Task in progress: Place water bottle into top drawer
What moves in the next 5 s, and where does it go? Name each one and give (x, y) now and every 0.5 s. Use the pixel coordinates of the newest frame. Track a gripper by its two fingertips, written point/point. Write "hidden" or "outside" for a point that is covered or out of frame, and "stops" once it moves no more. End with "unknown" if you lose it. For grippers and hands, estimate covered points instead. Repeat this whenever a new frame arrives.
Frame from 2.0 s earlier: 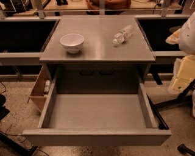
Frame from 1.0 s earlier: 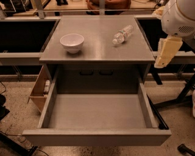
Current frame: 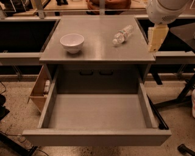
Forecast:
robot gripper: (141, 2)/(151, 51) (132, 3)/(150, 44) (128, 4)/(149, 40) (125, 6)/(149, 38) (123, 8)/(149, 35) (119, 12)/(145, 35) (115, 15)/(140, 36) (112, 19)/(137, 39) (107, 27)/(132, 43) (110, 29)/(130, 42) (113, 31)/(127, 40)

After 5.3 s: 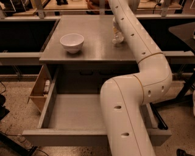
clear plastic water bottle: (122, 34) (126, 32) (136, 29) (147, 26) (150, 32) (147, 41) (140, 65) (133, 73) (126, 81) (119, 89) (112, 97)
robot gripper: (115, 33)/(126, 39) (119, 31)/(129, 38) (128, 28)/(139, 37) (139, 25)/(151, 35) (141, 30)/(155, 41) (138, 39)/(154, 51) (131, 64)/(147, 75) (124, 73)/(140, 82) (118, 81)/(133, 89) (111, 90)/(126, 96) (104, 99)/(118, 104)

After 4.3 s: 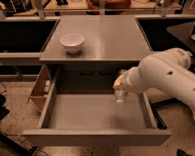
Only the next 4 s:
clear plastic water bottle: (121, 86) (114, 94) (107, 102) (102, 105) (102, 105) (102, 106) (99, 107) (96, 107) (99, 107)
robot gripper: (113, 87)/(128, 94) (107, 96)/(121, 101) (100, 104)/(113, 108) (95, 107)/(108, 110) (95, 107)/(108, 110) (94, 106)/(110, 111) (89, 104)/(116, 111) (86, 101)/(123, 110) (89, 97)/(129, 106)

